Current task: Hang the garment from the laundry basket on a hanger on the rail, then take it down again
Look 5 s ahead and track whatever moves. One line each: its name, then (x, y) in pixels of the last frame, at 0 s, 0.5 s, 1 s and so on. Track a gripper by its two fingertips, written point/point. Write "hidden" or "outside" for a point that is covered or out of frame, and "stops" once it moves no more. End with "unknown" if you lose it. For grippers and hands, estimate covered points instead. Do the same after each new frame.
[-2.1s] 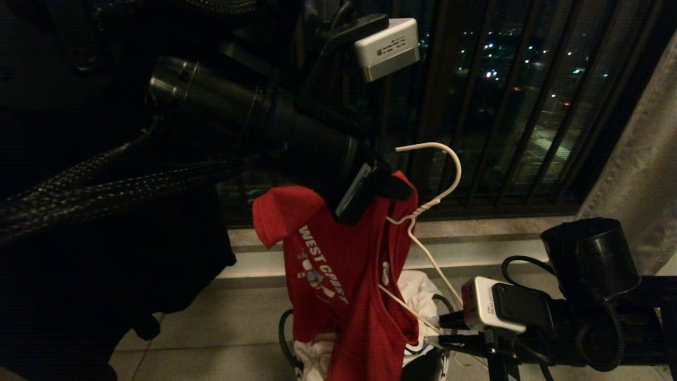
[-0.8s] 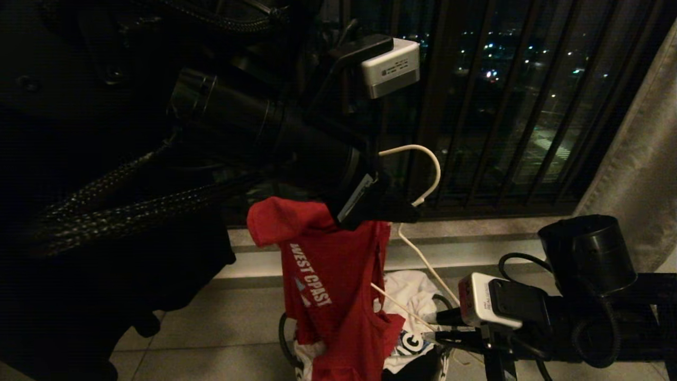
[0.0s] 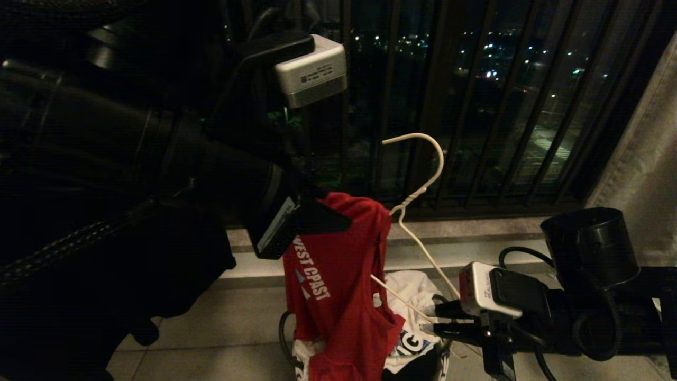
red printed T-shirt: (341, 286) (341, 268) (335, 242) (335, 222) (338, 209) (337, 211) (337, 211) (339, 206) (341, 203) stops
white wire hanger: (384, 253) (391, 232) (399, 207) (410, 186) (419, 173) (418, 173) (417, 171) (419, 167) (422, 164) stops
robot's left gripper: (331, 193)/(354, 222) (270, 188)/(272, 190) (231, 176)/(233, 178) (238, 172)/(240, 173) (258, 173)/(260, 174) (247, 159)/(277, 173) (249, 162)/(295, 180) (256, 168)/(304, 186) (274, 172)/(321, 187) (291, 173)/(309, 178) (298, 174)/(300, 174)
robot's right gripper: (423, 328)/(423, 317) (424, 311)/(425, 301) (423, 297)/(423, 287) (436, 287)/(436, 277) (443, 276)/(443, 266) (442, 276)/(442, 266) (438, 275)/(438, 265) (441, 270)/(441, 260) stops

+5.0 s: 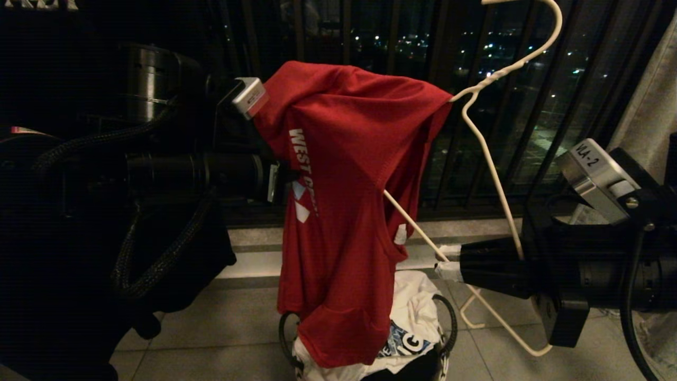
red printed T-shirt: (344, 199) (332, 208) (317, 218) (312, 228) (314, 230) (316, 233) (317, 235) (315, 235) (318, 288) stops
white wire hanger: (421, 161) (410, 162) (395, 166) (379, 176) (377, 175) (375, 175) (372, 174) (368, 173) (359, 215) (359, 220) (362, 215)
robot's left gripper: (298, 174)/(300, 174) (291, 169)/(293, 169) (288, 156)/(290, 157) (295, 201)/(297, 202) (308, 234)/(310, 236) (326, 236)/(329, 237) (326, 227)/(328, 229) (315, 225)/(318, 227) (288, 209)/(318, 224) (264, 191)/(312, 211) (263, 187)/(295, 199)
robot's right gripper: (441, 267)/(441, 257) (428, 259)/(430, 250) (420, 256)/(422, 248) (414, 252)/(417, 242) (414, 250)/(417, 241) (416, 250)/(420, 240) (417, 244)/(420, 235) (417, 244)/(421, 234) (419, 240)/(420, 237) (420, 237)/(421, 234) (422, 230)/(424, 228)

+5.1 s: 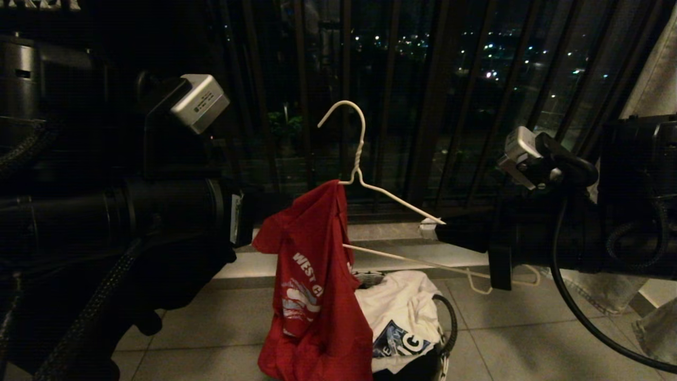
red printed T-shirt: (315, 291) (313, 280) (312, 267) (313, 263) (312, 265) (311, 266) stops
white wire hanger: (362, 214) (363, 198) (367, 175) (371, 165) stops
robot's left gripper: (264, 187)/(293, 198) (290, 189)/(292, 190) (314, 191)/(335, 198) (302, 178)/(347, 192) (293, 173)/(346, 190) (295, 161)/(351, 178) (285, 157)/(344, 174) (277, 156)/(337, 174) (267, 154)/(326, 173) (270, 156)/(328, 176) (288, 159)/(313, 168)
robot's right gripper: (423, 230)/(424, 227) (425, 211)/(427, 209) (431, 188)/(433, 187) (438, 180)/(439, 178) stops

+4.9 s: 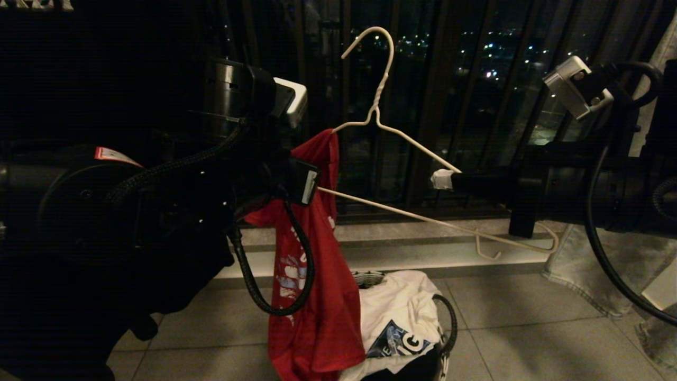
red printed T-shirt: (307, 265) (300, 267) (310, 265) (308, 258) (309, 253) (309, 236) (321, 228) (327, 234) (329, 232) (329, 228) (330, 223)
white wire hanger: (371, 163) (374, 157) (373, 160) (362, 176) (359, 185) (374, 149) (369, 163) (372, 157) (379, 144) (387, 128) (393, 115)
robot's left gripper: (285, 159)/(315, 169) (308, 139)/(310, 139) (318, 124)/(321, 125) (324, 102)/(326, 102) (352, 107)/(354, 108) (359, 82)/(361, 83) (384, 55)/(387, 56) (388, 84)/(391, 85) (416, 81)/(420, 82) (403, 78)/(431, 87) (373, 81)/(443, 105)
robot's right gripper: (437, 178)/(439, 177) (439, 177)/(440, 175) (437, 180)/(439, 179) (424, 203)/(425, 201) (425, 212)/(425, 210) (443, 174)/(443, 174) (428, 186)/(428, 185) (429, 179)/(429, 179) (445, 143)/(444, 144) (451, 139)/(450, 141) (458, 129)/(456, 131)

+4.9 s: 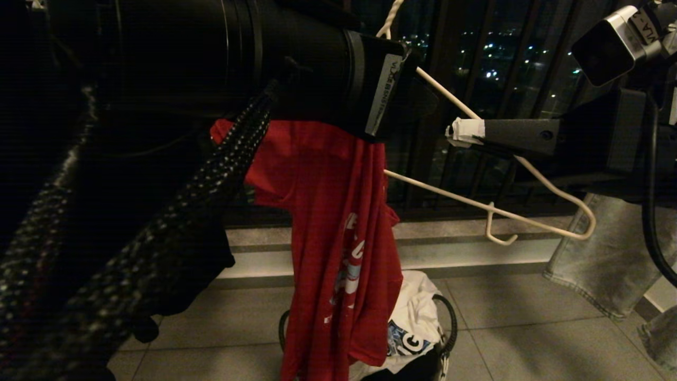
red printed T-shirt: (330, 224) (329, 216) (326, 210) (318, 213) (312, 216) (306, 218) (299, 221) (296, 224) (297, 230) stops
white wire hanger: (394, 115) (389, 110) (384, 110) (381, 118) (383, 124) (390, 130) (397, 135) (408, 139) (422, 145) (437, 141) (445, 140)
robot's left gripper: (377, 78)/(443, 100) (337, 104)/(421, 143) (263, 125)/(308, 155) (205, 67)/(207, 69) (222, 83)/(225, 87) (210, 92)/(228, 118) (196, 95)/(205, 134) (210, 119)/(200, 182) (225, 134)/(210, 219) (216, 125)/(199, 214) (237, 136)/(228, 224)
robot's right gripper: (457, 130)/(456, 131) (465, 124)/(463, 126) (470, 126)/(468, 128) (472, 138)/(468, 140) (482, 138)/(478, 140) (494, 146)/(489, 148) (543, 162)/(534, 163) (573, 167)/(562, 169) (626, 175)/(611, 176) (652, 185)/(635, 185) outside/(665, 187)

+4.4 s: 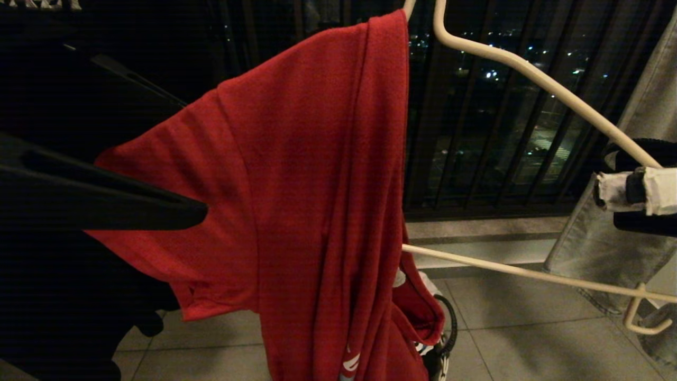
red printed T-shirt: (298, 228) (301, 228) (303, 228) (304, 228) (297, 233) (287, 245) (284, 252) (269, 250) (253, 242) (243, 235) (234, 218)
white wire hanger: (436, 141) (444, 140) (452, 140) (457, 140) (449, 150) (431, 171) (425, 180) (409, 176) (393, 160) (381, 148) (364, 123)
robot's left gripper: (216, 124)/(199, 213) (230, 131)/(219, 218) (252, 148)/(250, 233) (255, 152)/(253, 239) (254, 178)/(254, 196) (255, 188)/(255, 197) (256, 186)/(256, 194) (250, 177)/(249, 184) (237, 170)/(236, 178) (227, 161)/(227, 168) (217, 143)/(217, 150)
robot's right gripper: (645, 182)/(628, 182) outside/(660, 187) outside/(675, 185) outside outside outside/(663, 185) outside/(582, 185) outside/(510, 181) (625, 125)/(485, 158) (561, 102)/(475, 142) (549, 63)/(517, 93)

